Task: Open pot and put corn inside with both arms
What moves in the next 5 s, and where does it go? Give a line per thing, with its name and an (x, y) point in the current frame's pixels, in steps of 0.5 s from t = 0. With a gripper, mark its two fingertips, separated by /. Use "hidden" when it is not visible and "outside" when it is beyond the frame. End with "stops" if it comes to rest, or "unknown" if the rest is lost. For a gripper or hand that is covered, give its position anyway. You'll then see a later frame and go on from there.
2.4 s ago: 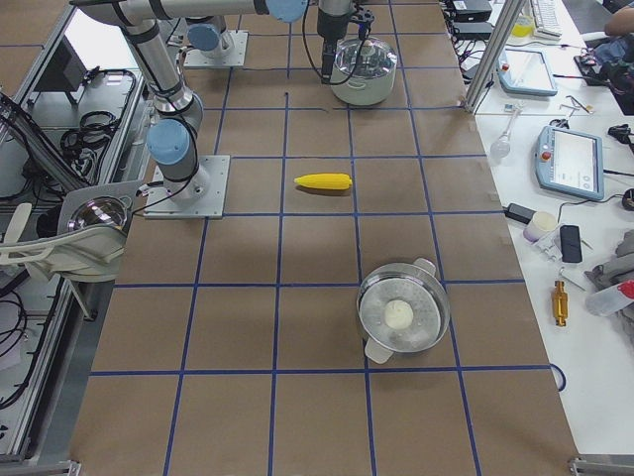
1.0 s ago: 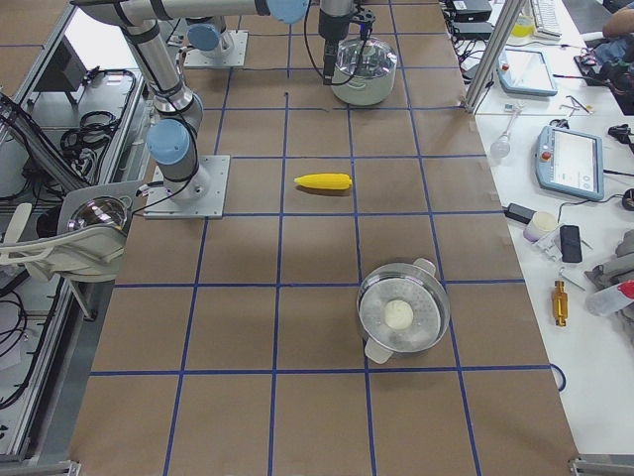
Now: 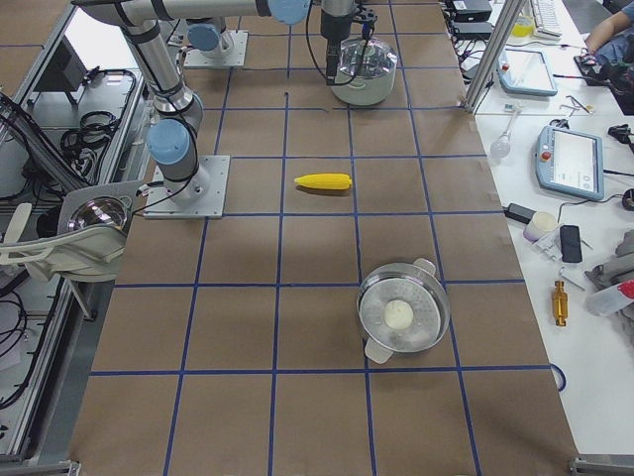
yellow corn cob: (324, 181) (324, 181) (324, 181) (324, 181) (324, 181) (324, 181) (324, 181) (324, 181) (324, 181) (325, 180) (333, 169)
glass pot lid: (365, 54) (365, 54) (365, 54) (365, 54) (365, 54) (365, 54) (365, 50) (366, 43) (362, 32) (359, 21) (355, 19)
left gripper: (331, 85)/(331, 78) (331, 86)/(331, 79) (331, 86)/(331, 79) (332, 94)/(332, 87) (335, 117)/(335, 109) (339, 141)/(339, 132) (339, 163)/(339, 154) (339, 182)/(339, 172) (337, 184)/(337, 174) (336, 185)/(336, 176) (343, 177)/(343, 168)
right gripper: outside outside outside outside outside (369, 41)/(369, 35) (370, 40)/(370, 34) (371, 37)/(371, 32) (366, 27)/(366, 22) (362, 17)/(362, 12) (357, 16)/(357, 11)

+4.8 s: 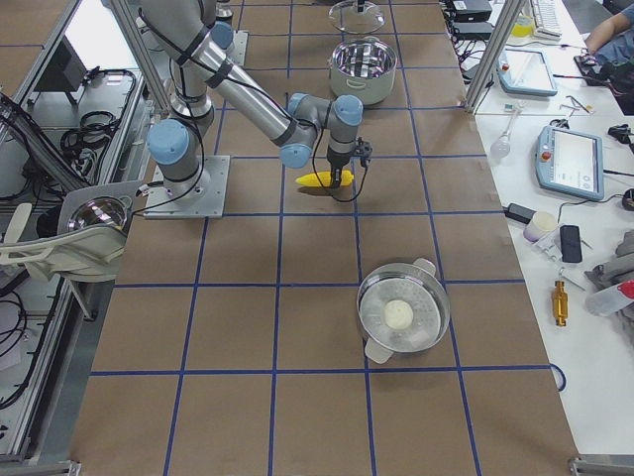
yellow corn cob: (325, 179) (346, 149) (369, 109) (377, 80) (375, 56) (372, 50) (369, 58) (367, 67) stops
glass pot lid: (357, 16) hidden hidden hidden (345, 31) stops
left gripper: (335, 186)/(335, 178) (355, 157)/(354, 148) (377, 117)/(376, 109) (384, 87)/(383, 80) (382, 64)/(381, 56) (380, 53)/(379, 46) (378, 55)/(377, 48) (376, 57)/(375, 49) (365, 70)/(365, 62) (348, 92)/(347, 84) (336, 91)/(336, 84)
right gripper: (360, 12)/(360, 7) (354, 18)/(354, 13) (349, 23)/(349, 18) (347, 25)/(347, 20) (347, 26)/(347, 21) (347, 25)/(347, 20) (347, 25)/(347, 19) (347, 24)/(347, 18) outside outside outside

